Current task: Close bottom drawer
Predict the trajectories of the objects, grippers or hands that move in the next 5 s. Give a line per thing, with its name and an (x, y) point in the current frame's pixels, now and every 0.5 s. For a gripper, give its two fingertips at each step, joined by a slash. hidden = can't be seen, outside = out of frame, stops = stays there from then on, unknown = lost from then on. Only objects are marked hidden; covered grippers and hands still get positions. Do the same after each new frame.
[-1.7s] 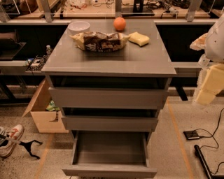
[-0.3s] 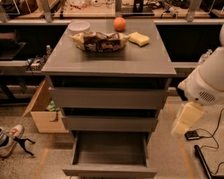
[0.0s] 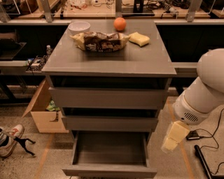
robot gripper with yellow fingers: (166, 152)/(162, 148) (162, 153)/(158, 148) (150, 158)/(147, 153) (142, 163)/(139, 159) (138, 166)/(135, 162) (134, 169)/(132, 165) (132, 173)/(130, 169) (133, 176)/(131, 172) (137, 178)/(134, 174) (136, 178)/(134, 176) (135, 178)/(133, 178)

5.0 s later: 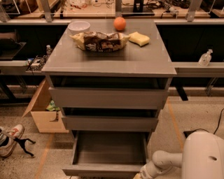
gray drawer: (110, 154) (110, 153) (110, 151) (110, 149) (110, 147) (110, 146) (110, 145) (110, 144) (110, 143) (110, 140) (110, 138)
robot gripper with yellow fingers: (135, 178)/(133, 178) (134, 178)/(132, 176) (133, 178)/(131, 174) (130, 175)/(128, 171) (128, 171)/(126, 168) (126, 168)/(124, 164) (124, 164)/(122, 160) (122, 160)/(120, 157) (121, 157)/(119, 154) (119, 151)/(118, 148) (117, 145)/(117, 142)

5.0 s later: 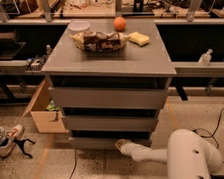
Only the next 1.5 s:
robot gripper with yellow fingers: (117, 145)/(117, 142) (115, 143)/(115, 140) (113, 142)/(114, 138) (115, 145)/(116, 142)

